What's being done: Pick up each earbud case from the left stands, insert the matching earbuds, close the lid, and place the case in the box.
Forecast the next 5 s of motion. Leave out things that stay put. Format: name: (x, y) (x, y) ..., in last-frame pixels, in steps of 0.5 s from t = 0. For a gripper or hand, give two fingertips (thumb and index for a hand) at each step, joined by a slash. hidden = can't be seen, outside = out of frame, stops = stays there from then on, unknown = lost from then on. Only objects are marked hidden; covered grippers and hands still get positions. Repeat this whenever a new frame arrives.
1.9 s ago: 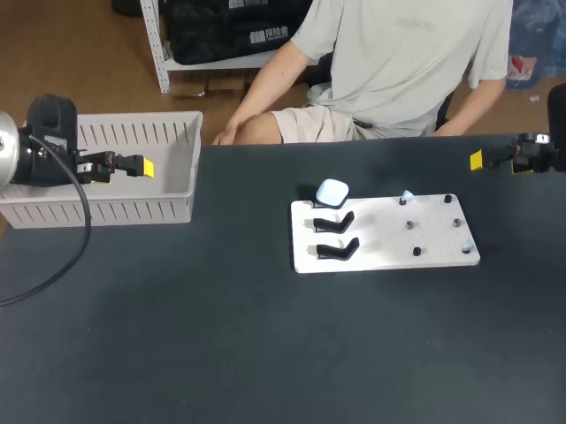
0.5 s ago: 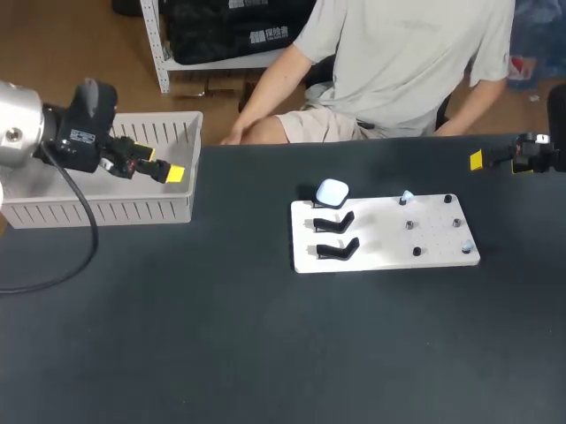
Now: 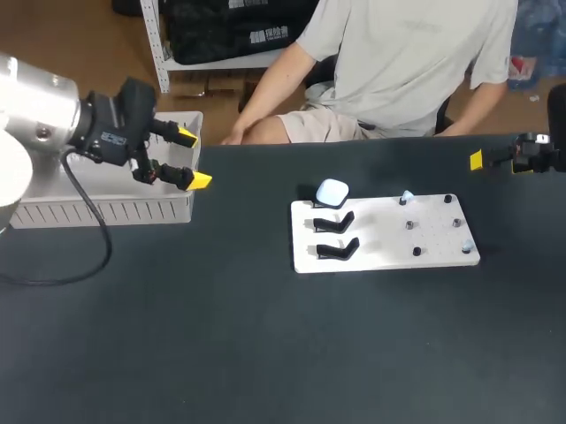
light blue earbud case: (333, 193) (333, 193) (333, 193) (333, 193) (333, 193) (333, 193) (333, 193) (333, 193) (333, 193) (333, 192) (325, 170)
hand on the left: (238, 146)/(224, 149) (240, 145)/(226, 149) outside outside outside outside (282, 129)/(276, 144) (283, 129)/(278, 144) (284, 128)/(279, 143) (285, 128)/(279, 143) (287, 133)/(281, 146)
robot's left gripper: (195, 143)/(206, 179) (237, 150)/(241, 186) (277, 169)/(278, 198) (297, 181)/(297, 204) (312, 181)/(313, 204) (319, 185)/(320, 203) (323, 187)/(324, 203) (326, 187)/(327, 204) (328, 190)/(329, 203) (330, 192)/(330, 200) (323, 171)/(323, 179)

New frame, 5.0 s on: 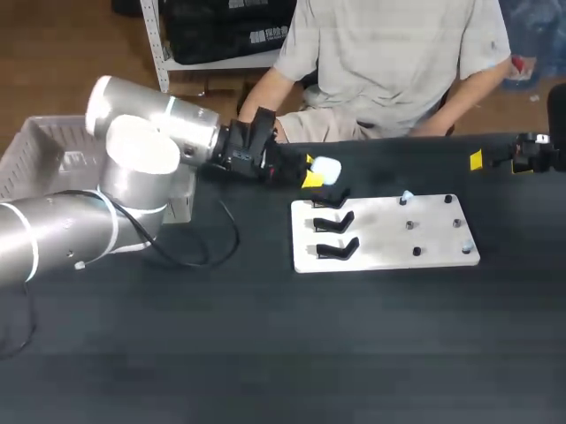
light blue earbud case: (325, 170) (318, 142) (318, 144) (317, 145) (321, 151) (327, 160) (331, 162) stops
hand on the right: (407, 137)/(405, 147) (407, 137)/(405, 147) (407, 137)/(405, 147) (407, 137)/(405, 147) (390, 130)/(394, 140) (371, 129)/(373, 137) (358, 131)/(360, 139) (361, 133)/(356, 140) outside outside outside
robot's left gripper: (323, 171)/(323, 179) (318, 142)/(318, 151) (317, 144)/(317, 153) (316, 144)/(317, 154) (323, 151)/(324, 161) (327, 160)/(327, 170) (332, 164)/(333, 174) stops
robot's right gripper: (475, 165)/(514, 168) (475, 165)/(514, 168) (475, 165)/(514, 168) (475, 165)/(514, 168) (460, 168)/(499, 169) (425, 181)/(463, 179) (388, 184)/(426, 177) (362, 175)/(401, 169) (344, 174)/(383, 166) (343, 173)/(383, 166) (342, 163)/(382, 157)

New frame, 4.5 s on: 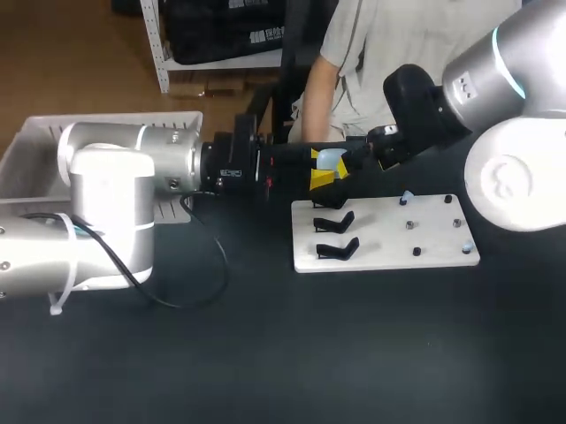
robot's right gripper: (343, 173)/(383, 166) (342, 163)/(382, 157) (388, 158)/(430, 147) (459, 201)/(511, 192) (465, 234)/(497, 225) (462, 246)/(493, 239) (465, 249)/(489, 243) (465, 249)/(486, 245) (465, 250)/(482, 246) (469, 248)/(478, 246) (465, 238)/(475, 237)

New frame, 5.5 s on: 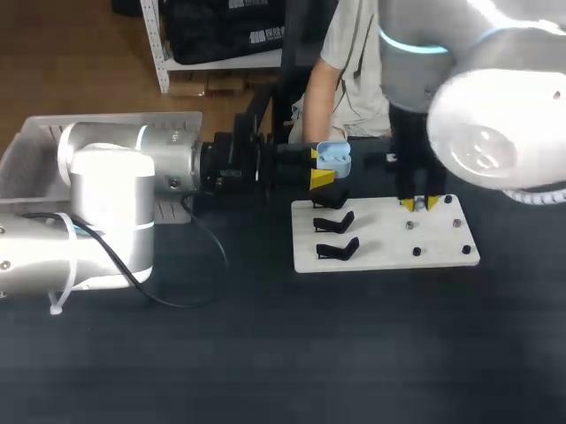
light blue earbud case: (333, 161) (333, 161) (335, 164) (336, 166) (334, 173) (333, 174) stops
light blue earbud: (419, 205) (404, 200) (388, 186) (371, 172) (368, 170) (359, 170) (347, 167) (344, 166) stops
robot's left gripper: (333, 163)/(333, 173) (333, 163)/(333, 173) (333, 163)/(333, 173) (337, 169)/(337, 179) (334, 177)/(334, 187) (333, 177)/(333, 187) (333, 178)/(333, 188) stops
robot's right gripper: (419, 209)/(430, 208) (403, 202)/(414, 201) (375, 178)/(386, 180) (367, 171)/(377, 174) (367, 171)/(377, 174) (360, 172)/(370, 175) (346, 169)/(356, 171) stops

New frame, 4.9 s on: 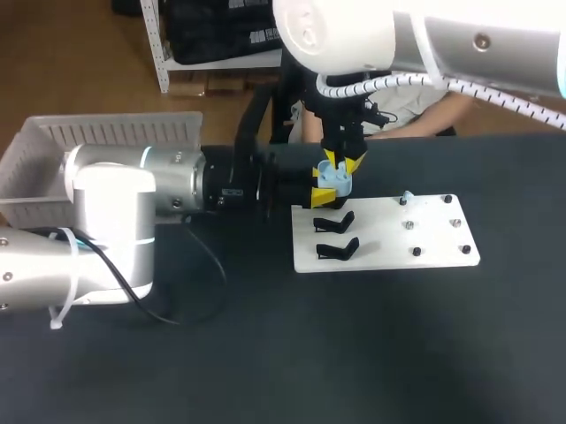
robot's right gripper: (344, 170)/(352, 173) (339, 169)/(347, 173) (339, 170)/(347, 173) (341, 170)/(349, 173) (341, 173)/(349, 176) (336, 166)/(353, 172) (357, 145)/(381, 152) (405, 161)/(439, 167) (410, 187)/(435, 188) (409, 195)/(431, 195) (403, 198)/(425, 198)

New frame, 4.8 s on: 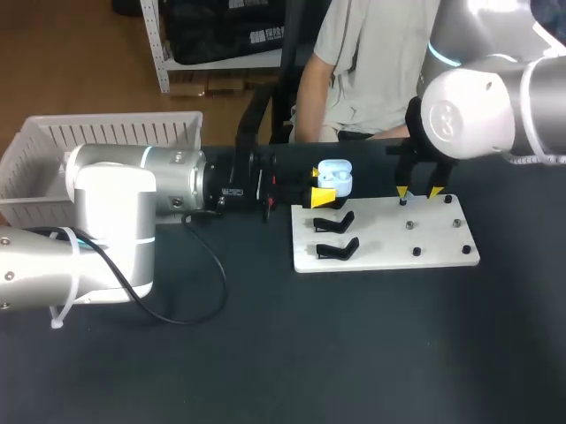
light blue earbud: (407, 196) (407, 196) (407, 196) (407, 195) (411, 187) (415, 164) (396, 153) (383, 156) (372, 162) (359, 165) (345, 169)
robot's right gripper: (406, 197)/(428, 197) (402, 199)/(422, 199) (403, 199)/(419, 200) (406, 200)/(416, 201) (408, 192)/(417, 193) (416, 166)/(425, 166) (385, 156)/(395, 155) (384, 156)/(395, 156) (367, 163)/(377, 161) (343, 169)/(353, 166) (337, 171)/(347, 168)

